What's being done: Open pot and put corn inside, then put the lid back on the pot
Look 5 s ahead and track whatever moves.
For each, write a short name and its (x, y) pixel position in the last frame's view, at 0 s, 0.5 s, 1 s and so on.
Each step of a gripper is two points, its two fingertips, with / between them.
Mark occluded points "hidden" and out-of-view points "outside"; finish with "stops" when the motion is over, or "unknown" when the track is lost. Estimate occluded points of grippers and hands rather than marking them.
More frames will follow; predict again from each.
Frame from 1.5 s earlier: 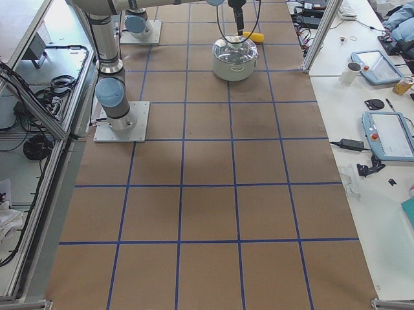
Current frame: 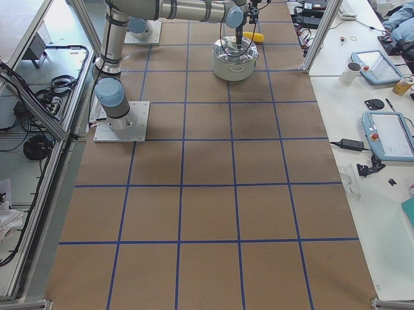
glass pot lid: (235, 49) (235, 49) (234, 48) (234, 48) (234, 48) (234, 48) (234, 48) (234, 48) (234, 48) (237, 59) (241, 71)
yellow corn cob: (250, 37) (250, 37) (250, 37) (251, 33) (251, 29) (251, 25) (251, 25) (251, 25) (251, 25) (246, 26) (242, 27)
robot's left gripper: (251, 20)/(250, 27) (251, 30)/(250, 36) (250, 34)/(249, 40) (249, 38)/(249, 41) (249, 31)/(250, 34) (248, 28)/(249, 30) (248, 28)/(249, 30) (248, 28)/(249, 30) (248, 28)/(249, 30) (249, 25)/(249, 28) (248, 22)/(250, 24)
robot's right gripper: (240, 40)/(239, 49) (240, 42)/(239, 48) (239, 42)/(238, 47) (240, 36)/(240, 41) (243, 38)/(243, 38) (243, 36)/(242, 40) (238, 34)/(237, 46) (237, 39)/(236, 48) (237, 41)/(237, 47) (241, 33)/(241, 39) (247, 47)/(249, 54)

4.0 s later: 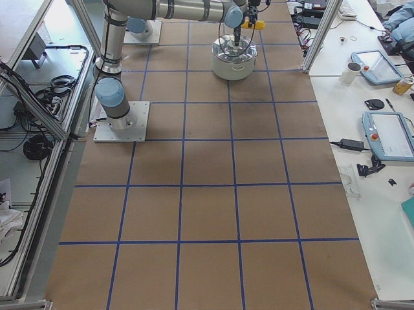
glass pot lid: (234, 48) (237, 60) (241, 71) (244, 81) (243, 82) (242, 83) (241, 83) (240, 80) (239, 68) (238, 57) (237, 48)
yellow corn cob: (251, 25) (246, 26) (242, 27) (237, 29) (235, 37) (233, 44) (231, 51) (231, 53) (232, 55) stops
robot's left gripper: (248, 28)/(249, 30) (249, 25)/(249, 27) (248, 22)/(250, 24) (243, 32)/(245, 35) (236, 42)/(237, 45) (229, 50)/(231, 53) (231, 53)/(232, 56) (230, 51)/(234, 56) (227, 37)/(231, 45) (231, 21)/(234, 29) outside/(233, 4)
robot's right gripper: (237, 40)/(237, 47) (241, 32)/(242, 39) (248, 48)/(250, 55) (247, 70)/(250, 78) (246, 73)/(249, 81) (245, 73)/(248, 81) (245, 72)/(247, 80) (244, 70)/(247, 78) (244, 65)/(246, 73) (243, 50)/(244, 57) (240, 37)/(241, 44)

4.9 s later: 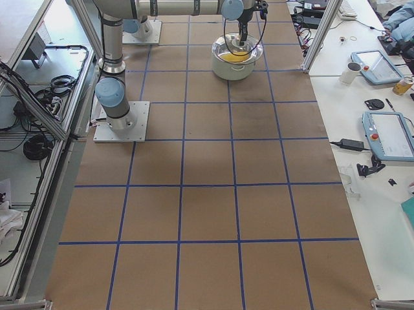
robot's left gripper: (231, 3)/(233, 11) outside stops
robot's right gripper: (241, 39)/(242, 46) (238, 35)/(238, 41) (237, 37)/(238, 43) (236, 37)/(236, 43) (236, 38)/(236, 44) (237, 38)/(237, 44) (236, 39)/(237, 45) (237, 40)/(237, 47) (237, 40)/(237, 47) (237, 37)/(238, 47) (239, 30)/(243, 42)

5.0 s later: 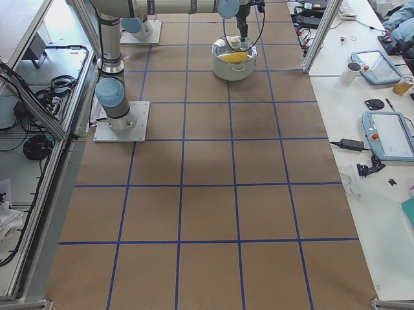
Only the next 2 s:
robot's right gripper: (239, 30)/(243, 42) (228, 30)/(234, 41) (226, 28)/(233, 39) (229, 27)/(237, 38) (230, 27)/(237, 38)

